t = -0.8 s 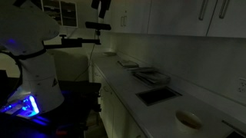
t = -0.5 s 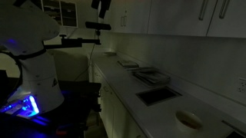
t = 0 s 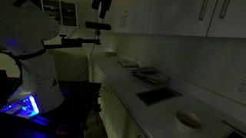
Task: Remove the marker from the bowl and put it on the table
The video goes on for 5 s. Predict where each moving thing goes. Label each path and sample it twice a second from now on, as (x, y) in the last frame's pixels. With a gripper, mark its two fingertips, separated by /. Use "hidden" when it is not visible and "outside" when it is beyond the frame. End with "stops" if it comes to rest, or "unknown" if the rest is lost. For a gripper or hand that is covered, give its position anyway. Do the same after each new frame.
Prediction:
gripper: (97, 10)/(102, 18) (135, 34)/(131, 37) (167, 65)/(153, 63) (174, 69)/(157, 66) (176, 79)/(158, 74) (184, 103)/(165, 97) (189, 110)/(172, 105) (190, 118)/(176, 112) (190, 120)/(177, 114) (193, 120)/(177, 112) (199, 123)/(182, 117)

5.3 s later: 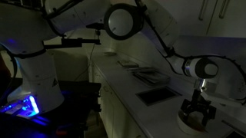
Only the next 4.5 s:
red marker: (194, 128) (195, 127) (194, 125) (190, 120) (186, 115) (180, 108) (177, 102) (179, 103) (180, 107) (180, 111)
gripper: (203, 125)/(186, 121) (200, 125)/(188, 123) (198, 132)/(195, 132) (196, 131)/(193, 131) (193, 123)/(190, 123) (179, 112)/(177, 112) (178, 103)/(177, 104) (179, 107)/(179, 108) (183, 106)/(182, 110) (192, 102)/(189, 109)

